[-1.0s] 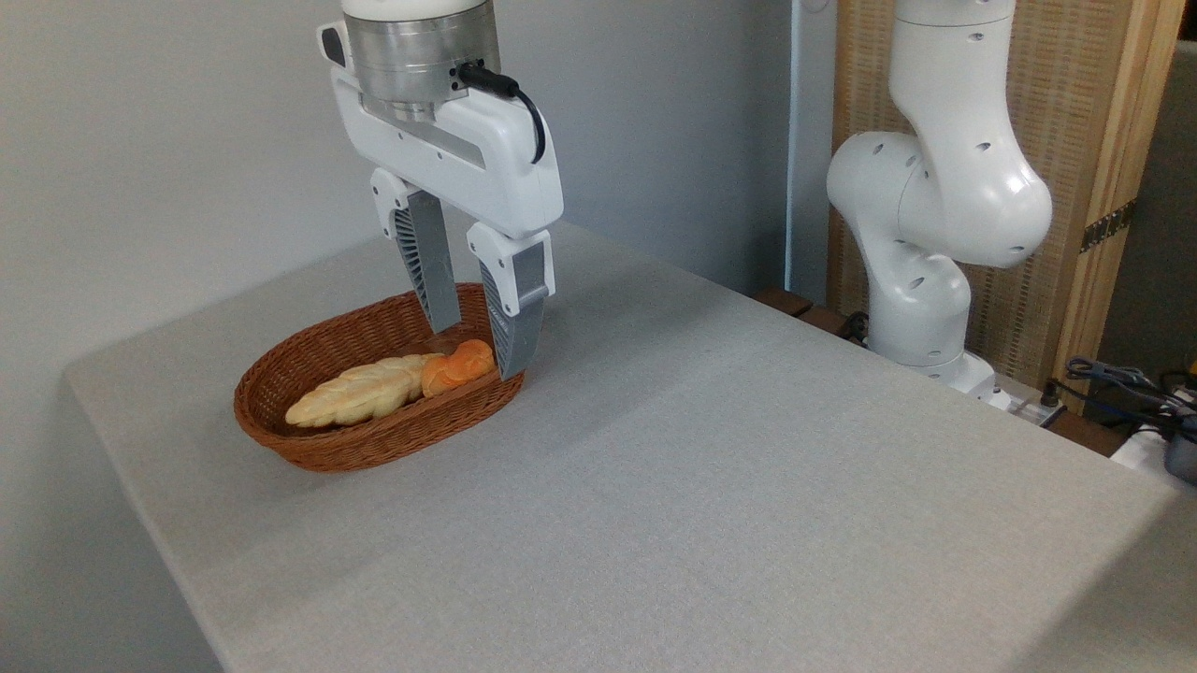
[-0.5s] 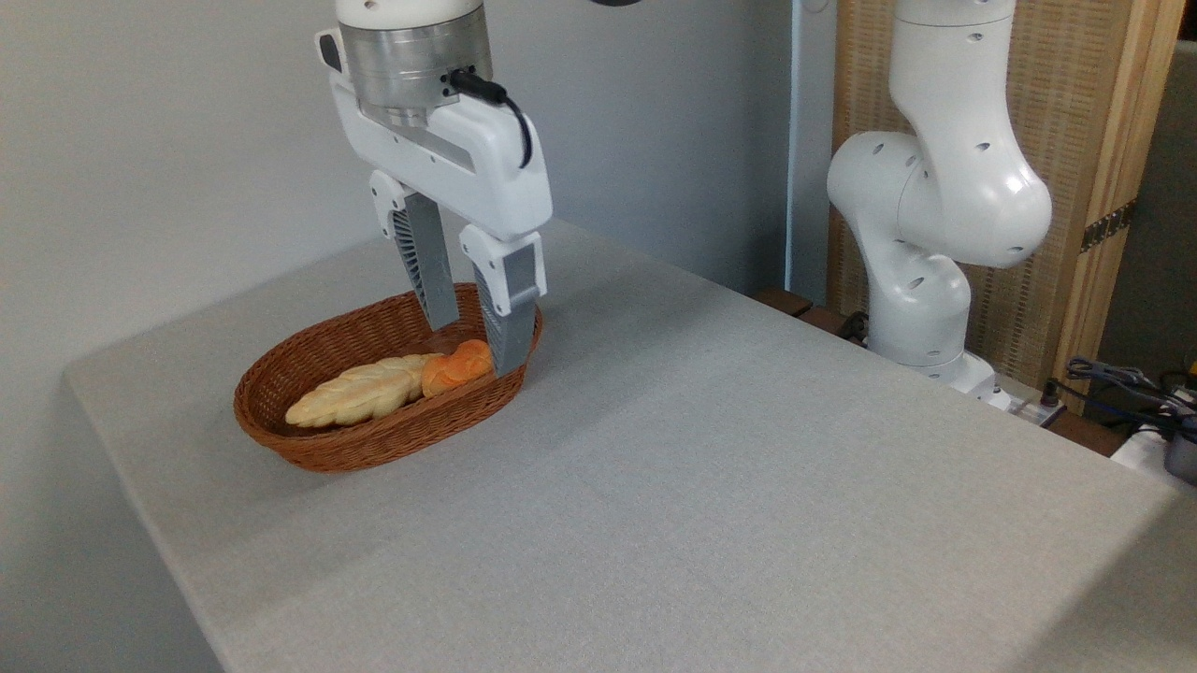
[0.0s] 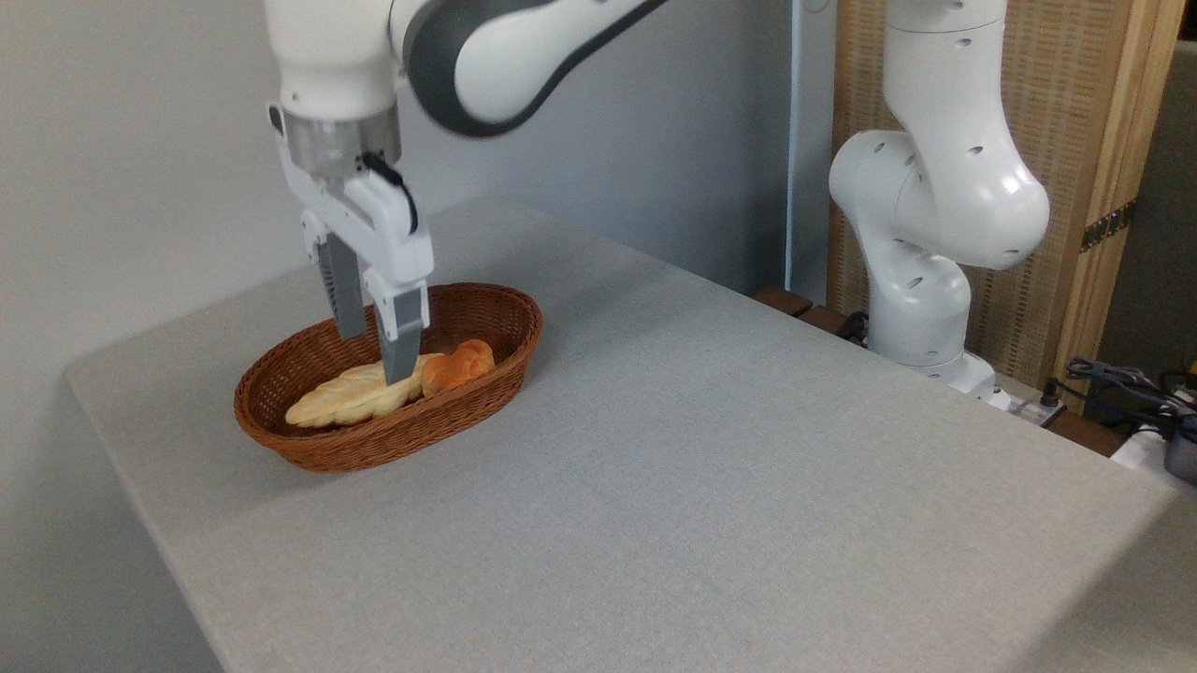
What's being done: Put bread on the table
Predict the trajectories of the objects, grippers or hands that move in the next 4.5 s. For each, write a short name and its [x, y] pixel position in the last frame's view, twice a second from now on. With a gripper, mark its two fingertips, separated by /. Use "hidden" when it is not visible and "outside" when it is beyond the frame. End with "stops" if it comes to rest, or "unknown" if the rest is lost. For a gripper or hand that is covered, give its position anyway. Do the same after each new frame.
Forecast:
long braided bread: [367, 389] [365, 391] [365, 392] [365, 389] [365, 382] [367, 356] [368, 358] [420, 401] [414, 481] [415, 499]
robot gripper: [350, 338]/[395, 383] [353, 387]/[393, 424] [356, 393]/[389, 424] [357, 390]/[382, 415] [358, 382]/[375, 401] [358, 357]/[377, 374] [356, 356]/[378, 376] [401, 375]/[433, 408] [396, 373]/[445, 420] [411, 341]/[472, 387]

